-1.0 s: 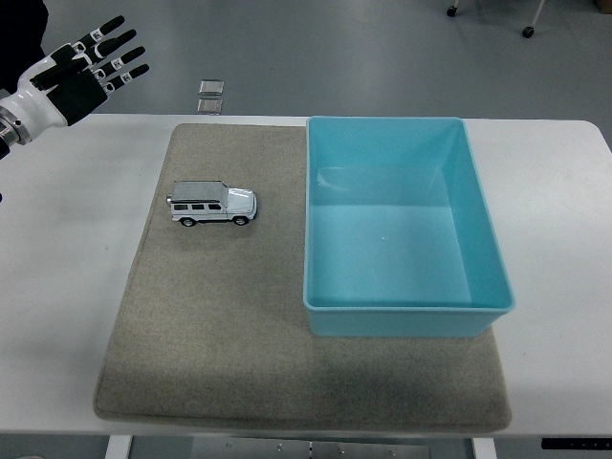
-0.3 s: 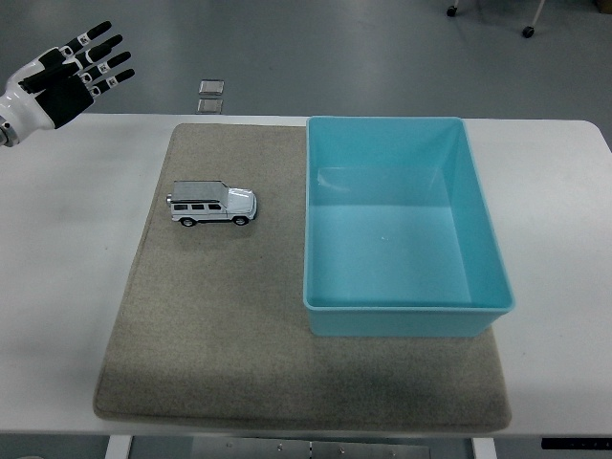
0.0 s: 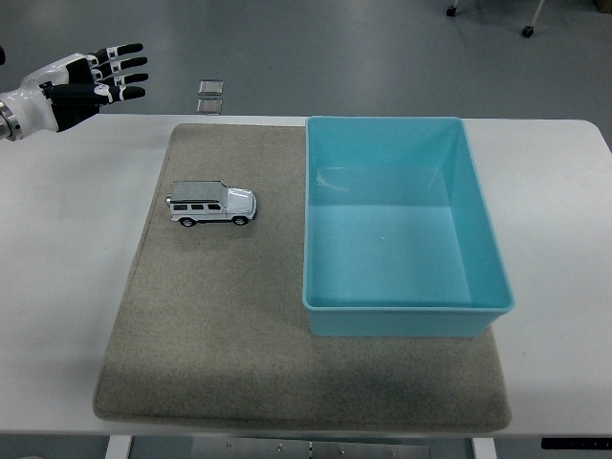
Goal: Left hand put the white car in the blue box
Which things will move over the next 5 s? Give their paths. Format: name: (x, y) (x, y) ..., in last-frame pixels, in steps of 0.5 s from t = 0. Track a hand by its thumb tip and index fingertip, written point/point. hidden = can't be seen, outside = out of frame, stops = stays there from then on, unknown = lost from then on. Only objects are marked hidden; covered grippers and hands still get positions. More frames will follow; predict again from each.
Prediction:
white toy car: (212, 203) (212, 203) (212, 203) (212, 203) (209, 205) (202, 199) (194, 123) (307, 127) (374, 189) (387, 205) (398, 240)
black and white robot hand: (143, 92)/(142, 46) (159, 154)/(174, 90) (180, 205)/(203, 134) (193, 227)/(222, 157) (202, 226)/(228, 186) (199, 214)/(221, 181) (192, 139)/(215, 102) (297, 144)/(330, 107) (366, 202)/(397, 171) (379, 216)/(407, 186) (373, 181)/(404, 98)

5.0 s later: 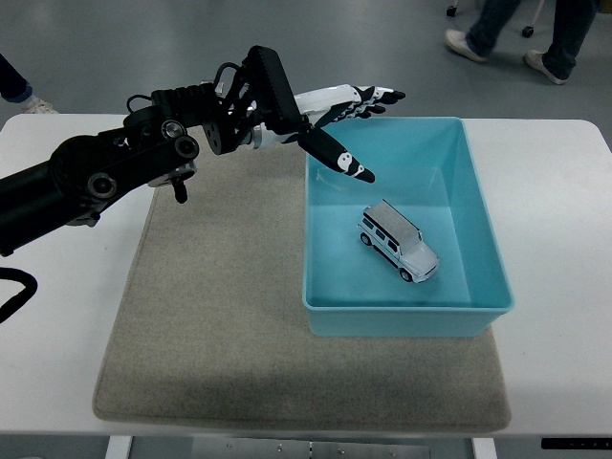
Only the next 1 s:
black and white robot hand: (373, 180)/(404, 95) (248, 83)/(256, 22) (155, 64)/(165, 38)

